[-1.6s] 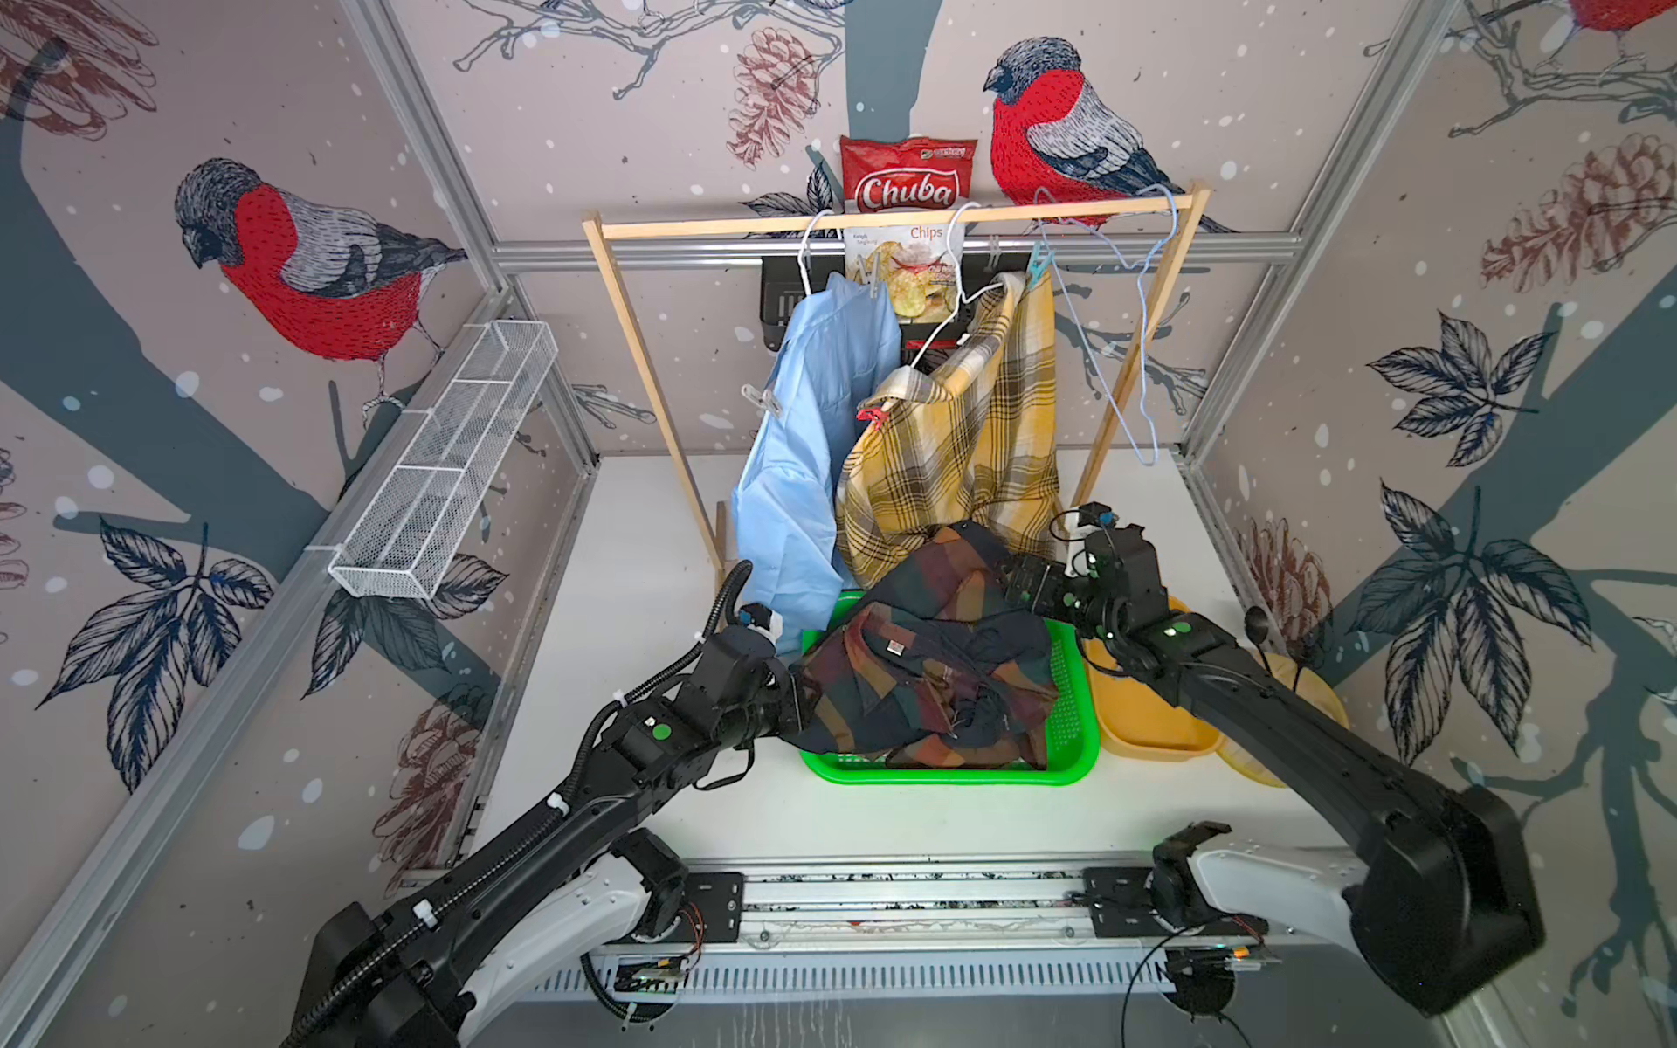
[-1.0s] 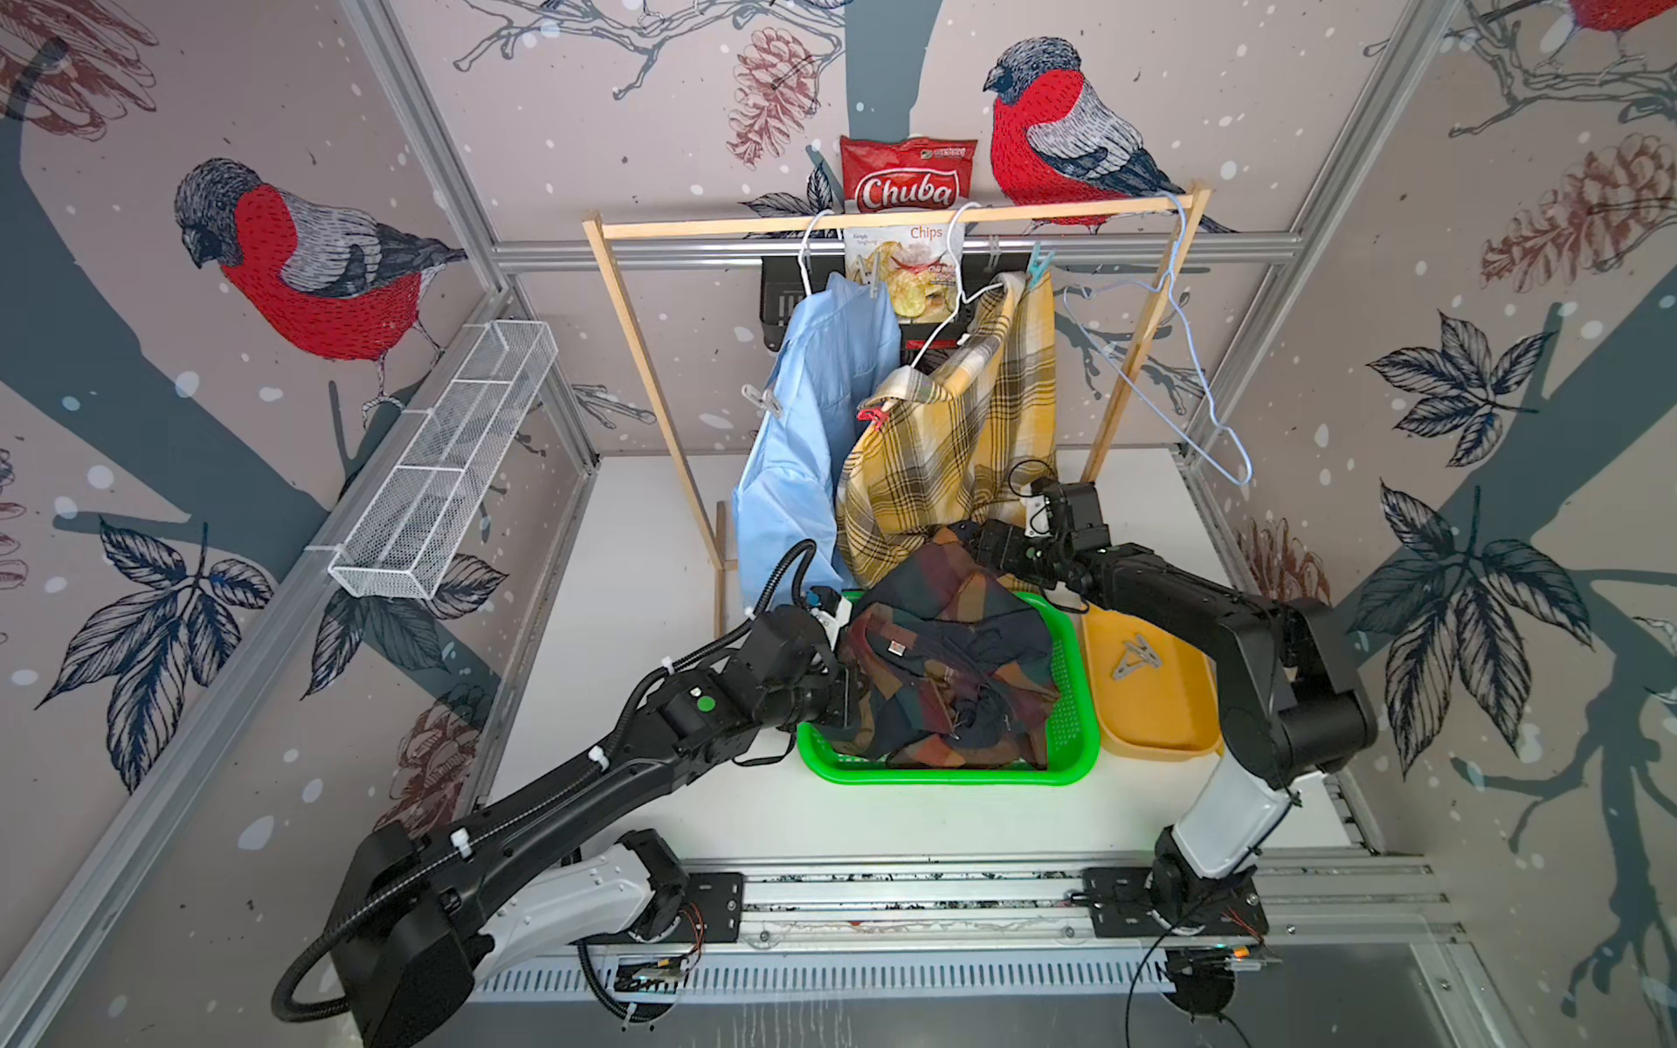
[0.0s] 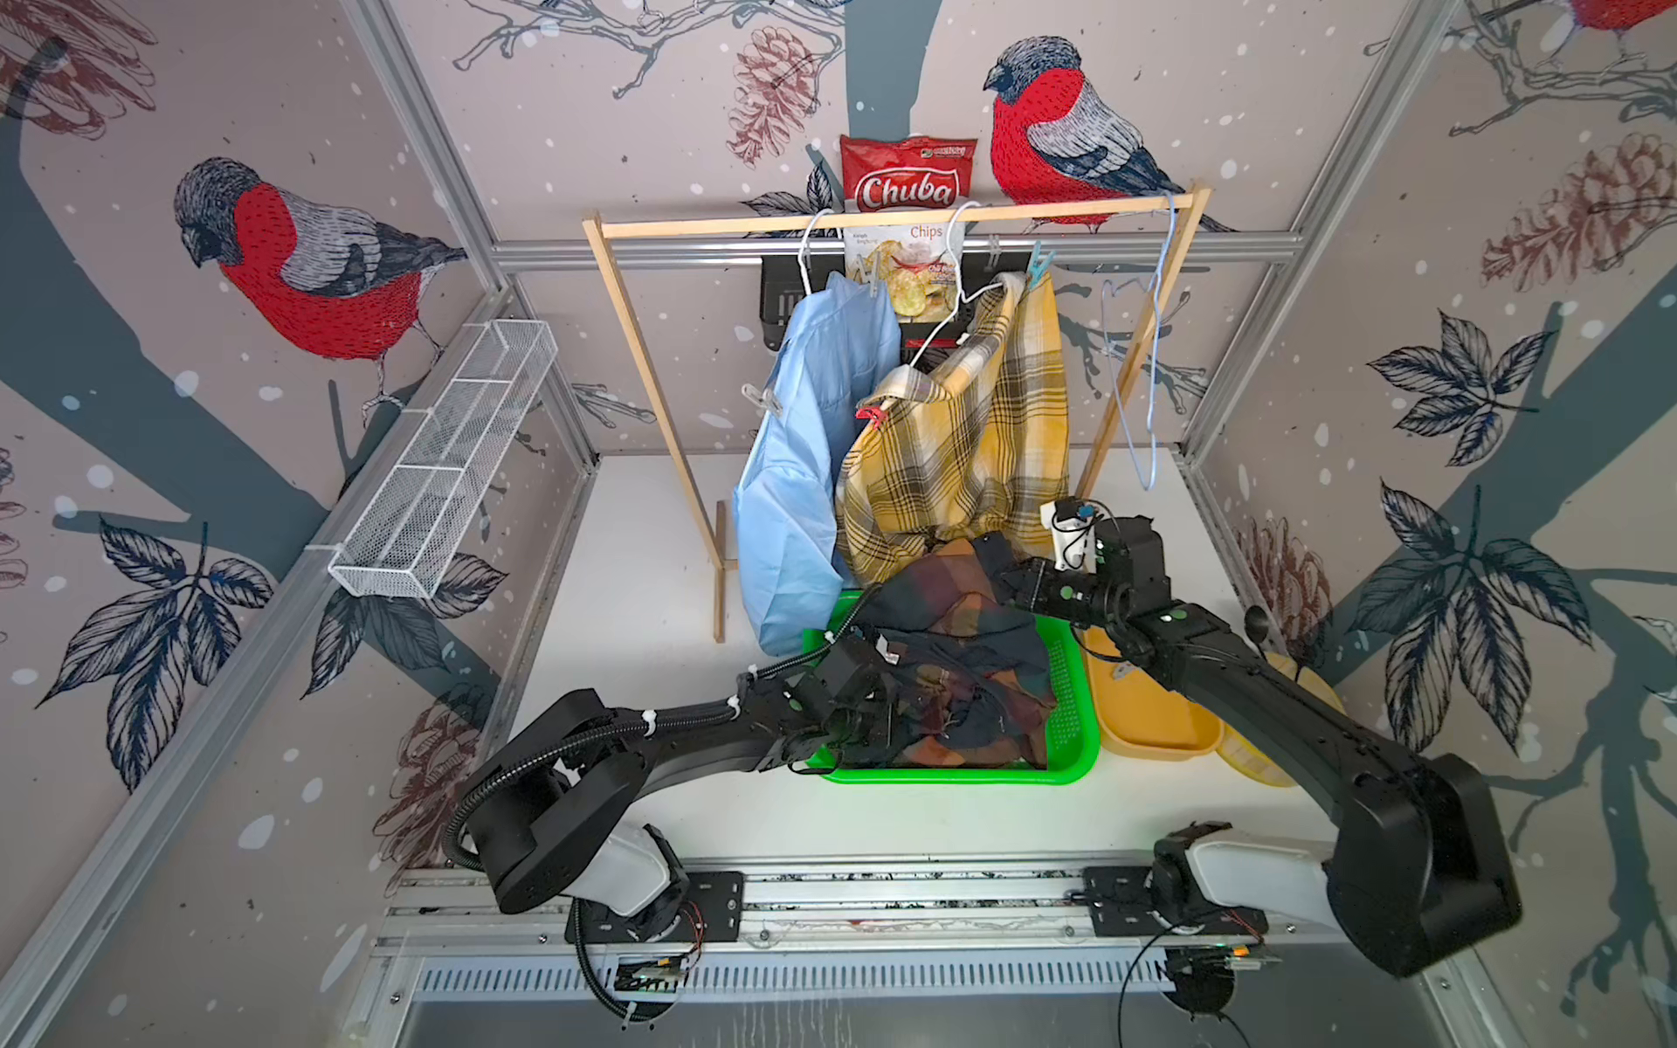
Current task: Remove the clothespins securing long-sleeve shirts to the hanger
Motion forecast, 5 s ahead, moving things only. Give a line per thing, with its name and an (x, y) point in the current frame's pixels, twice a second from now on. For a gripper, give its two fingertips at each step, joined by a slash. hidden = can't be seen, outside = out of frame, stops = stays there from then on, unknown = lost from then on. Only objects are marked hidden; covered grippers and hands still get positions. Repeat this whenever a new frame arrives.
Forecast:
dark plaid shirt: (951, 663) (950, 663) (949, 664) (946, 669) (942, 680) (938, 695) (938, 697) (938, 697) (928, 693) stops
robot's left gripper: (891, 719)/(894, 719) (891, 718)/(893, 718) (889, 720)/(890, 720) (888, 722)/(890, 722) (871, 694)/(913, 703) (862, 655)/(908, 669) (899, 662)/(941, 675) (880, 698)/(921, 709) (881, 690)/(925, 703) (871, 645)/(921, 657) (711, 471)/(793, 475)
robot's right gripper: (991, 574)/(994, 575) (1004, 606)/(1010, 608) (960, 583)/(987, 590) (936, 591)/(940, 592) (942, 629)/(943, 629) (964, 702)/(966, 702) (954, 700)/(968, 702) (965, 656)/(995, 658) (917, 678)/(941, 680) (908, 671)/(942, 671) (919, 601)/(969, 599)

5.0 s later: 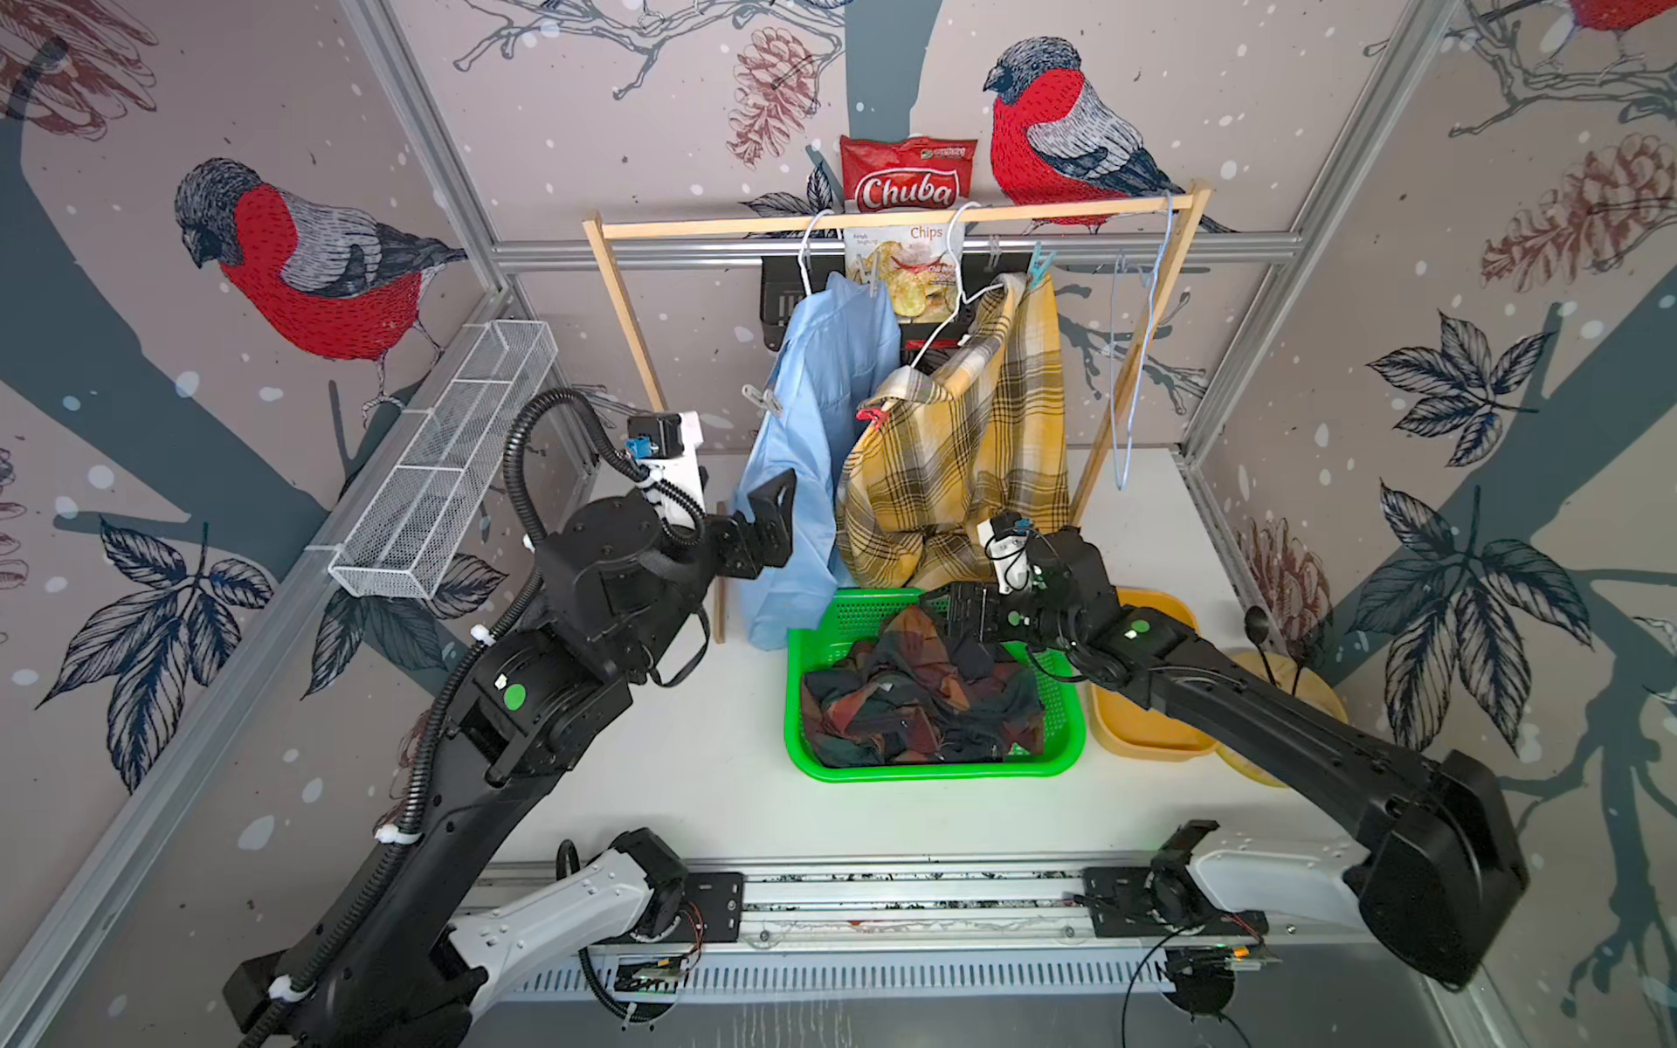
light blue shirt: (807, 456) (806, 456) (805, 456) (801, 451) (785, 427) (774, 427) (754, 414) (720, 344) (780, 363) (841, 382) (888, 448)
white hanger: (815, 309) (815, 309) (815, 309) (807, 301) (772, 261) (755, 248) (724, 243) (655, 232) (721, 238) (786, 245) (852, 317)
white clothespin: (760, 398) (758, 394) (756, 391) (746, 381) (706, 351) (680, 352) (636, 377) (533, 432) (565, 445) (597, 458) (671, 492)
white clothespin: hidden hidden hidden hidden hidden hidden hidden (855, 155) (977, 168) (1098, 181) (1137, 272)
robot's left gripper: (711, 471)/(793, 475) (718, 434)/(768, 444) (766, 437)/(777, 440) (754, 416)/(757, 417) (719, 389)/(722, 390) (704, 389)/(706, 390) (670, 422)/(672, 422) (569, 478)/(572, 480) (472, 525)/(475, 528) (550, 514)/(551, 519) (733, 521)/(735, 524)
robot's right gripper: (919, 601)/(969, 599) (931, 570)/(978, 571) (925, 569)/(971, 571) (914, 562)/(959, 562) (877, 566)/(923, 558) (777, 692)/(809, 636) (668, 615)/(716, 568) (652, 427)/(727, 389) (688, 426)/(783, 384) (813, 406)/(920, 383) (899, 502)/(992, 485)

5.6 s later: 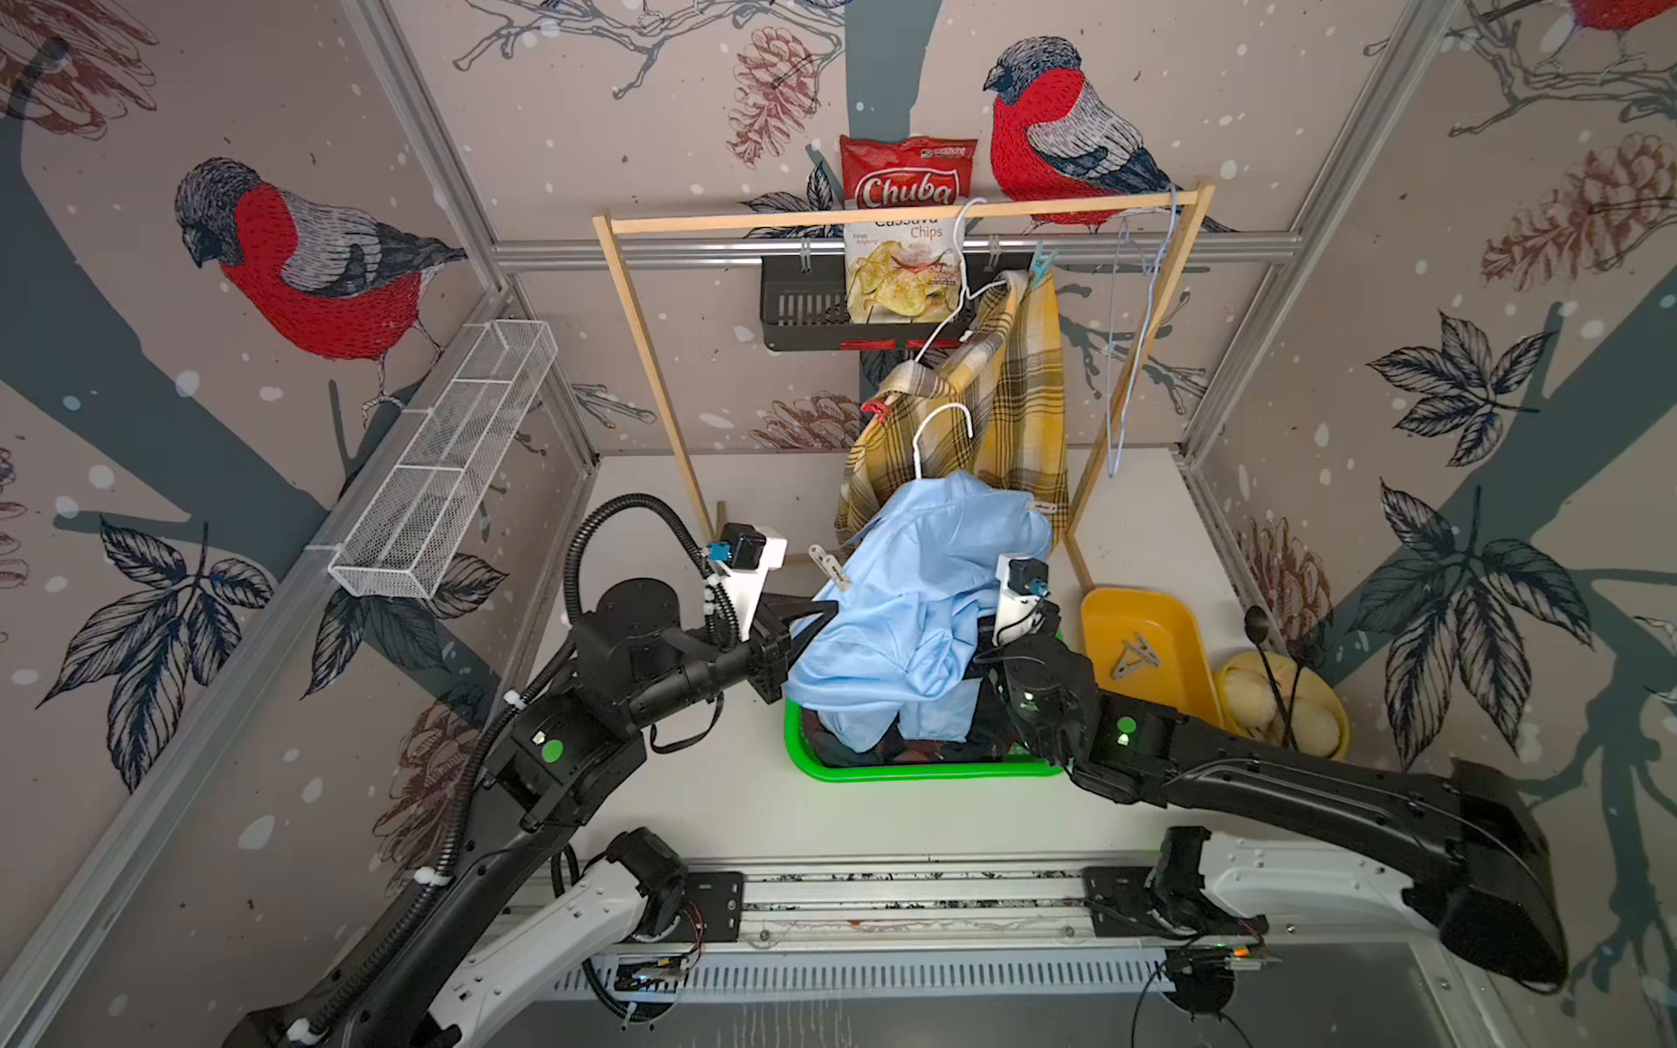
light blue shirt: (917, 605) (924, 622) (923, 621) (922, 621) (924, 624) (927, 632) stops
white hanger: (928, 511) (933, 530) (930, 520) (932, 517) (936, 520) (946, 534) (954, 545) (952, 543) (951, 542) (951, 555) (974, 586)
white clothespin: (828, 566) (843, 568) (846, 561) (846, 561) (849, 564) (857, 575) (865, 585) (866, 589) (870, 592) (870, 597) (898, 624)
white clothespin: (1040, 508) (1052, 562) hidden hidden hidden hidden (1038, 524) hidden hidden hidden (1043, 555)
robot's left gripper: (833, 605)/(835, 606) (848, 608)/(850, 609) (844, 590)/(846, 591) (850, 582)/(852, 584) (847, 591)/(849, 592) (862, 608)/(864, 609) (863, 615)/(865, 617) (866, 620)/(868, 621) (869, 623)/(870, 624) (867, 626)/(868, 627) (892, 645)/(894, 647)
robot's right gripper: (932, 594)/(1004, 587) (933, 674)/(988, 649) (934, 659)/(974, 639) (876, 662)/(907, 654) (989, 575)/(1030, 574) (1067, 503)/(1092, 535) (1017, 493)/(1026, 525) (1003, 487)/(1016, 509) (978, 488)/(1004, 503) (969, 515)/(1001, 528) (1026, 516)/(1063, 542)

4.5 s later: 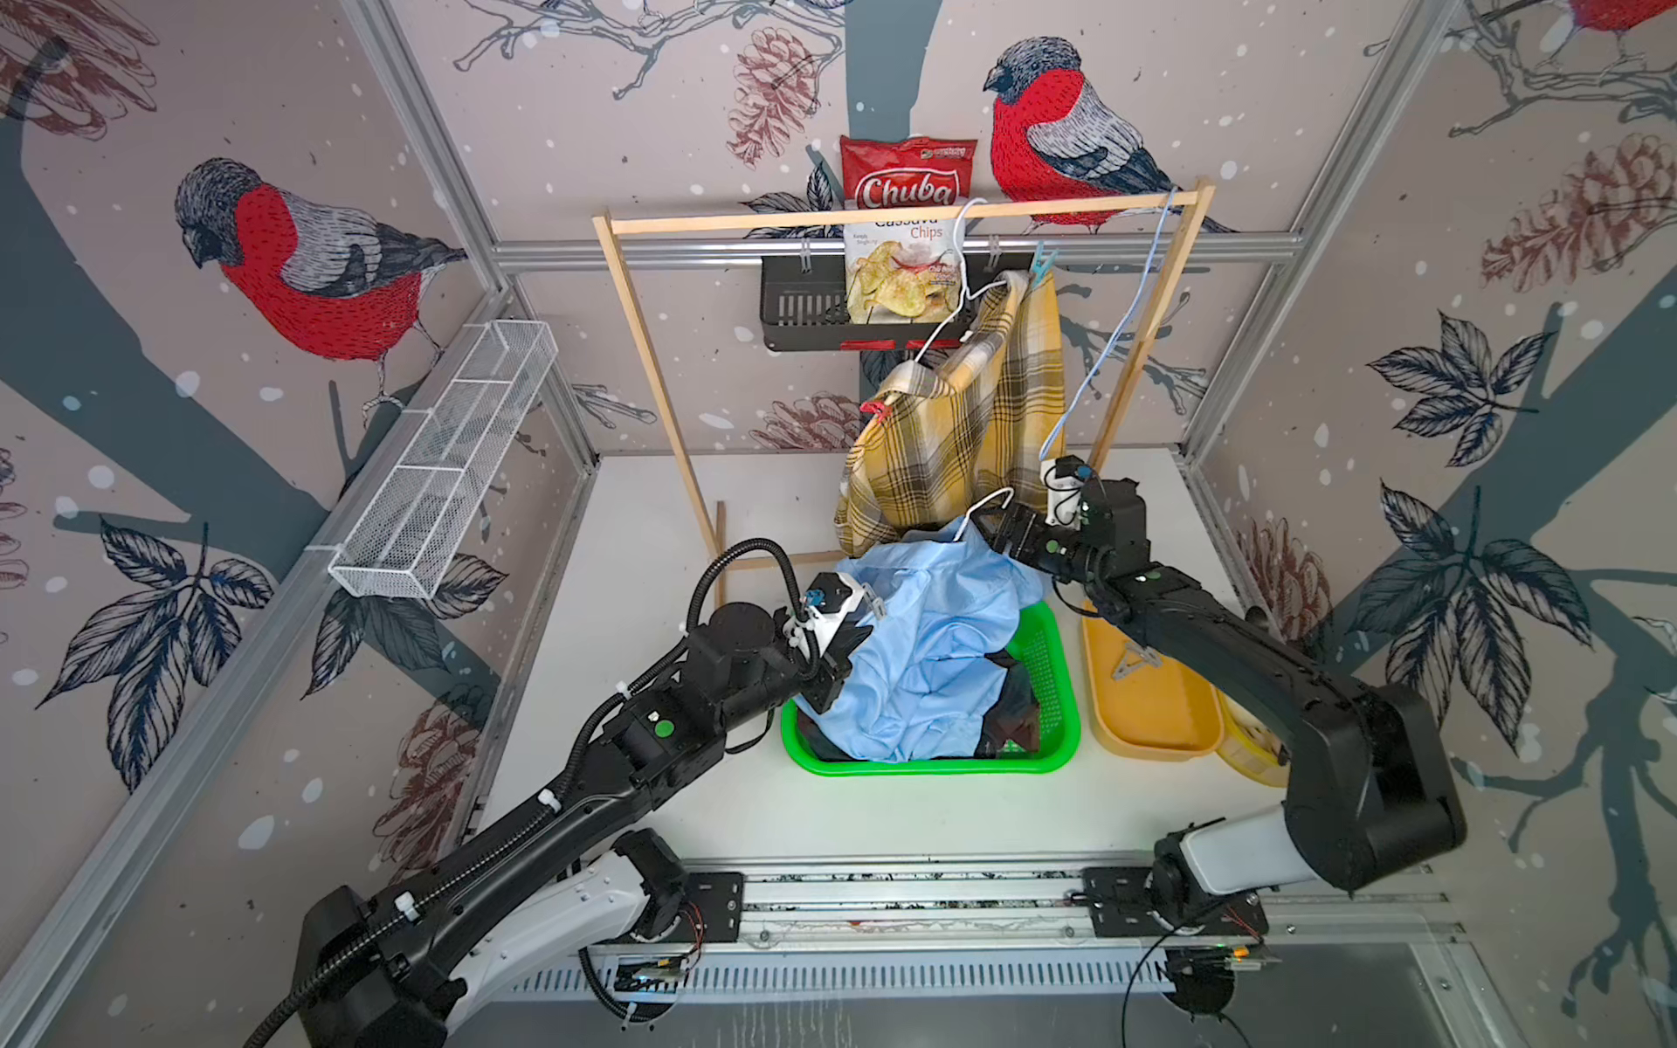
white hanger: (951, 555) (975, 588) (997, 628) (1003, 643) stops
white clothespin: (870, 597) (900, 626) (938, 688) (948, 711) (951, 716) (953, 720) (954, 720) (954, 720) (952, 714) (950, 707) (947, 699)
white clothespin: hidden (1043, 555) (1055, 570) (1059, 580) (1060, 584) (1061, 586) (1061, 587) (1063, 587) (1069, 588) stops
robot's left gripper: (868, 627)/(869, 628) (894, 648)/(896, 650) (915, 697)/(916, 699) (915, 701)/(916, 703) (917, 703)/(918, 705) (918, 707)/(919, 709) (920, 711)/(921, 713) (921, 714)/(922, 716) (922, 712)/(923, 714) (921, 709)/(922, 711) (910, 685)/(911, 687)
robot's right gripper: (972, 515)/(1004, 529) (1030, 518)/(1068, 545) (1083, 569)/(1107, 603) (1069, 578)/(1080, 611) (1055, 576)/(1061, 602) (1060, 576)/(1065, 599) (1061, 576)/(1064, 595) (1062, 573)/(1064, 587) (1068, 577)/(1070, 585) (1081, 586)/(1082, 592) (1097, 586)/(1098, 590)

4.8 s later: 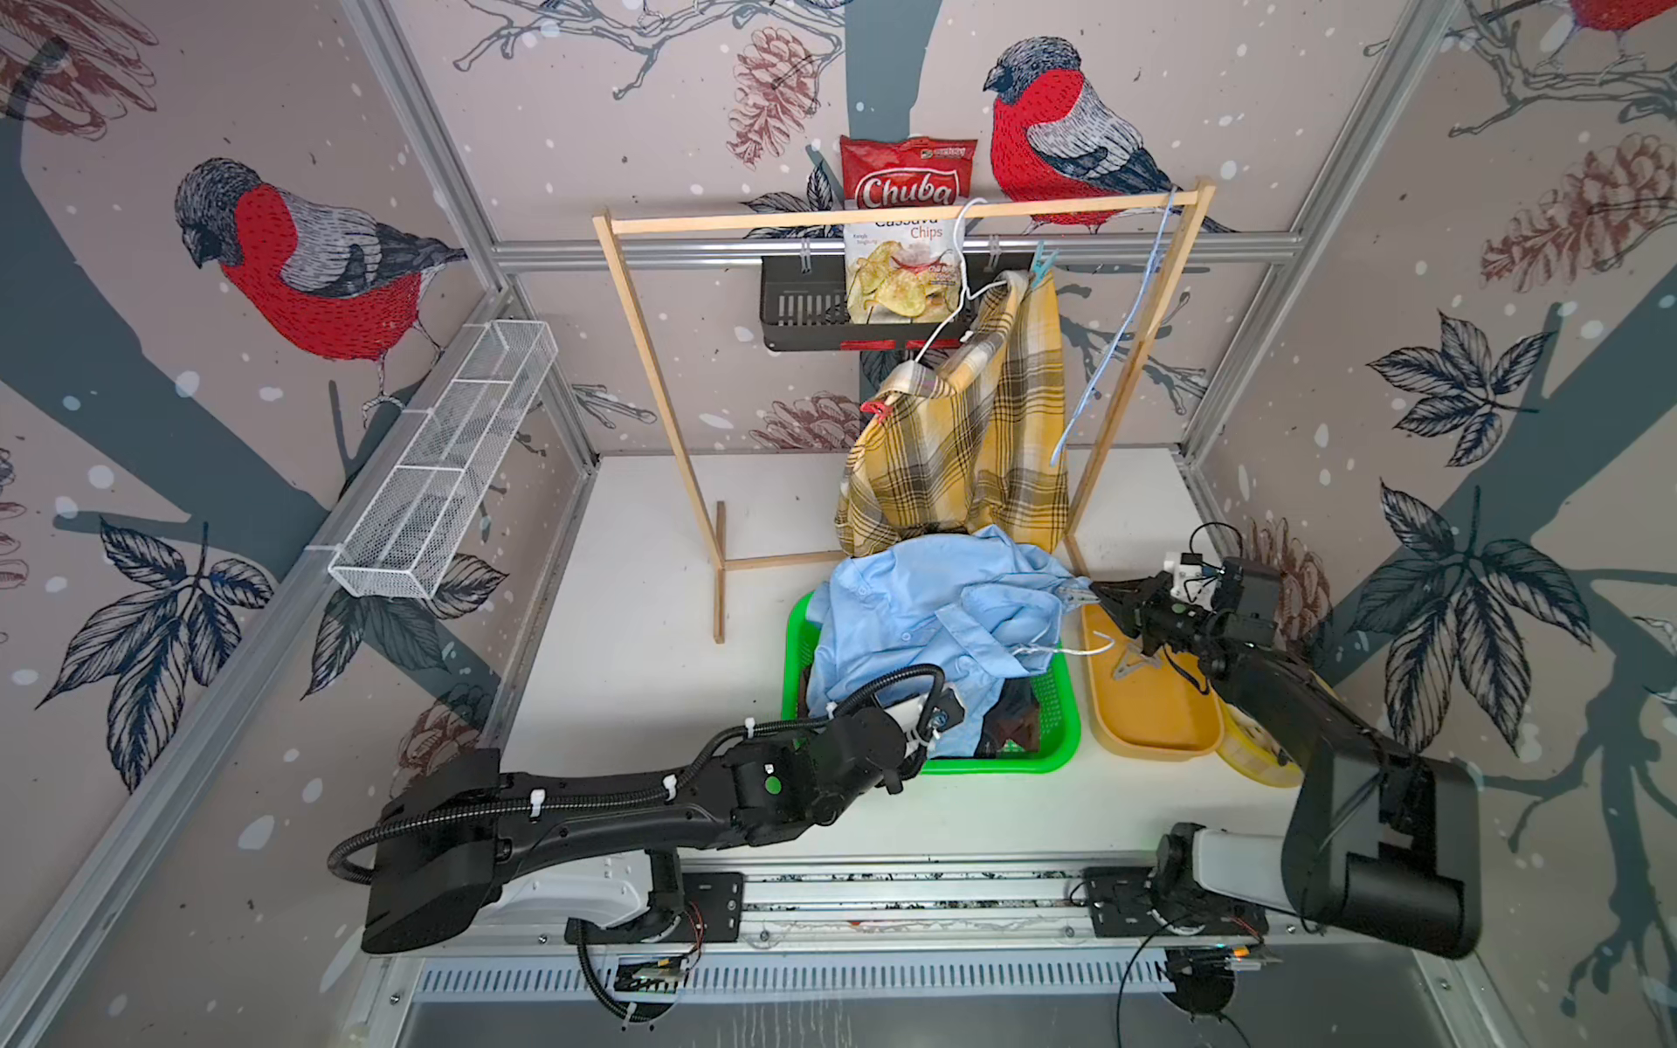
white hanger: (1006, 645) (999, 636) (991, 627) stops
white clothespin: (949, 702) (945, 693) (942, 685) (941, 681) (936, 672) (933, 665) (933, 665) (933, 665) (936, 668) stops
white clothespin: (1080, 589) (1074, 584) (1069, 579) (1068, 575) (1061, 567) stops
robot's left gripper: (915, 696)/(916, 698) (896, 670)/(897, 672) (901, 685)/(902, 686) (895, 678)/(896, 680) (890, 668)/(892, 669) (895, 674)/(896, 676) (896, 676)/(898, 678) (898, 678)/(899, 680) stops
robot's right gripper: (1092, 586)/(1092, 591) (1103, 586)/(1103, 590) (1067, 573)/(1070, 580) (1041, 584)/(1047, 594) (1050, 578)/(1061, 597) (1035, 584)/(1048, 597) (1034, 584)/(1053, 601) (1064, 569)/(1084, 588) (1079, 598)/(1093, 627) (1072, 560)/(1065, 595) (1058, 565)/(1050, 598)

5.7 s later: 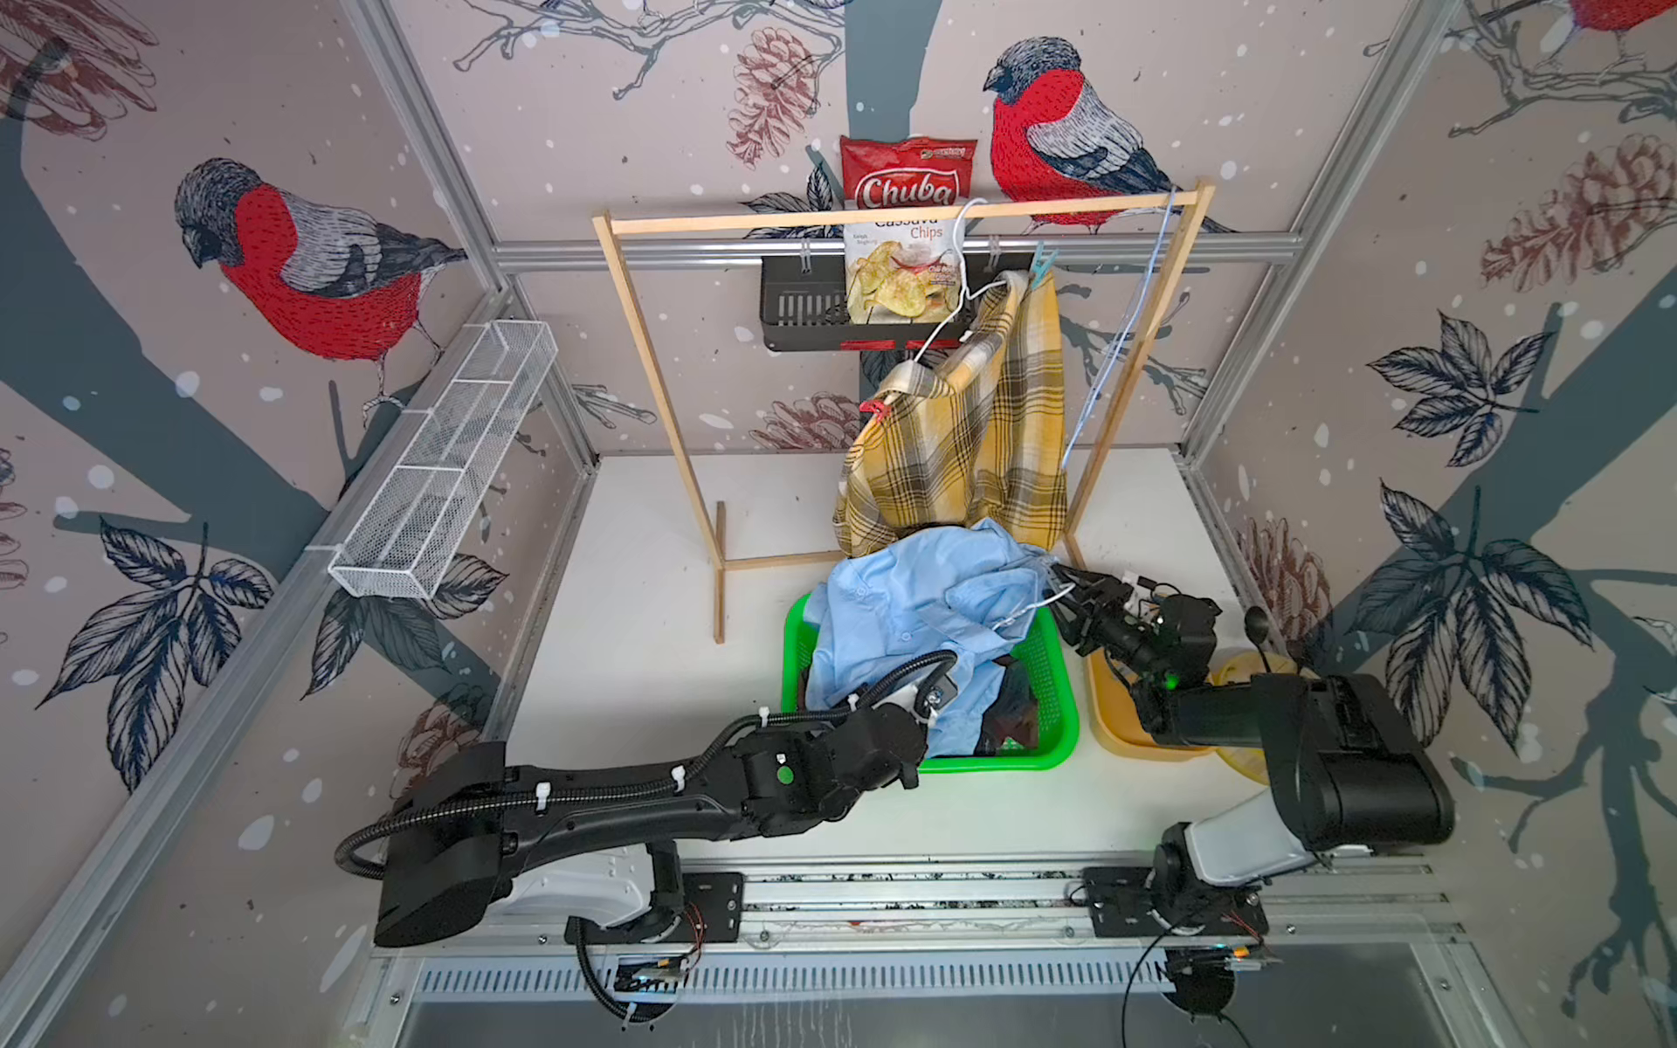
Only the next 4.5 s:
white hanger: (990, 626) (990, 626) (990, 626) (990, 626) (992, 624) (995, 619) (1012, 606) (1046, 619) stops
white clothespin: (943, 689) (943, 689) (943, 689) (943, 689) (946, 686) (952, 680) (983, 670) (1022, 672) (1019, 684) (1017, 690)
white clothespin: (1053, 561) (1053, 561) (1053, 562) (1056, 566) (1078, 589) (1121, 633) (1127, 657) stops
robot's left gripper: (907, 696)/(908, 698) (908, 698)/(910, 700) (908, 698)/(910, 700) (908, 698)/(909, 700) (906, 696)/(908, 698) (912, 688)/(914, 690) (938, 660)/(939, 661) (977, 650)/(996, 676) (966, 631)/(999, 669) (966, 635)/(985, 654)
robot's right gripper: (1053, 567)/(1045, 592) (1054, 569)/(1048, 587) (1057, 570)/(1053, 581) (1059, 574)/(1057, 581) (1085, 578)/(1083, 585) (1141, 634)/(1141, 641) (1134, 639)/(1142, 674) (1138, 623)/(1154, 667) (1156, 605)/(1181, 654) (1144, 630)/(1169, 682)

